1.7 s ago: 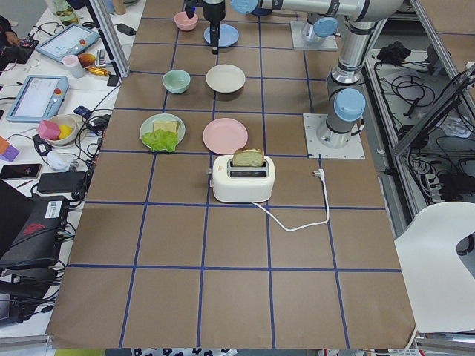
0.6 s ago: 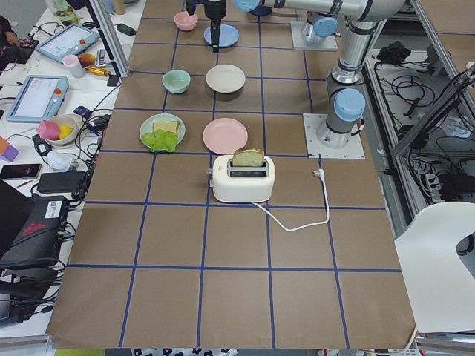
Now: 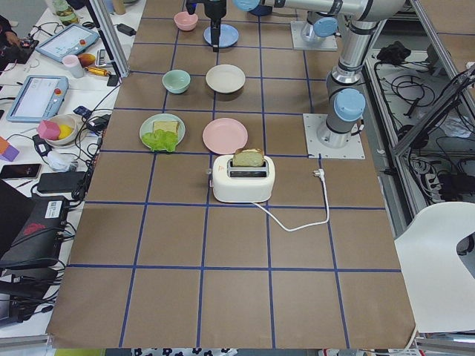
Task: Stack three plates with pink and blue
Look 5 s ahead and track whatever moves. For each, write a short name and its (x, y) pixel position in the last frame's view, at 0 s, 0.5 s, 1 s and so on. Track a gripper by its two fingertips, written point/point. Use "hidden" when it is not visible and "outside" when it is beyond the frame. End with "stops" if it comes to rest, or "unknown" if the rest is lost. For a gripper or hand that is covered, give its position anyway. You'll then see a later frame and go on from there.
pink plate: (225, 136) (225, 136) (225, 136) (225, 136) (225, 136) (225, 136) (225, 136) (225, 136) (225, 136) (223, 132) (218, 124)
right gripper: (216, 52)/(216, 50) (216, 52)/(216, 50) (216, 53)/(216, 50) (216, 54)/(216, 52) (216, 56)/(216, 53) (215, 57)/(215, 54) (218, 78)/(218, 74) (222, 101)/(222, 97) (225, 122)/(225, 118) (224, 118)/(224, 115) (221, 109)/(221, 106)
left gripper: outside outside outside outside outside outside outside outside (220, 4)/(220, 1) (221, 13)/(221, 10) (221, 20)/(221, 17)

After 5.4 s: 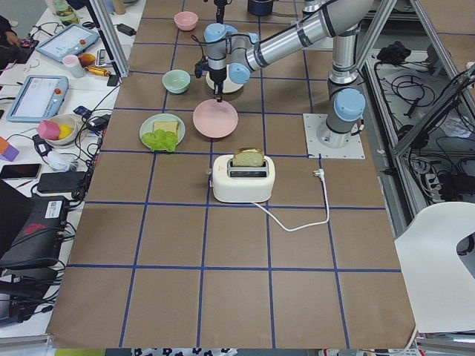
pink plate: (215, 119) (218, 101) (221, 84) (223, 75) stops
blue plate: (221, 35) (219, 32) (216, 28) (213, 25) (211, 20) (209, 18) (205, 25) (210, 39) (215, 53) (220, 67) (222, 71)
right gripper: (219, 102)/(219, 100) (222, 86)/(222, 83) (224, 69)/(224, 67) (225, 60)/(225, 58) (224, 61)/(224, 57) (222, 61)/(222, 57) (215, 60)/(215, 56) (218, 58)/(218, 55) (220, 57)/(220, 53) stops
left gripper: (220, 26)/(220, 23) (219, 22)/(219, 19) (217, 18)/(217, 15) (216, 13)/(216, 11) (214, 8)/(214, 6) (211, 6)/(211, 3) (207, 13)/(207, 10) (213, 26)/(213, 24) (219, 39)/(219, 37) (225, 53)/(225, 50) (227, 57)/(227, 54)

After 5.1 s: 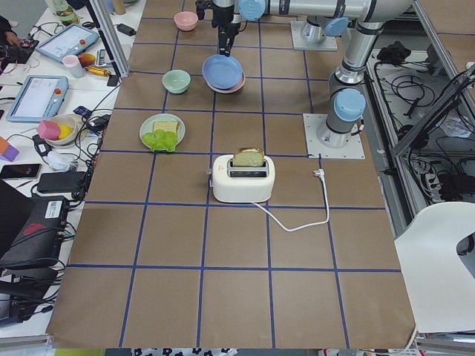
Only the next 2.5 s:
left gripper: (227, 57)/(227, 55) (217, 49)/(217, 46) outside outside outside outside

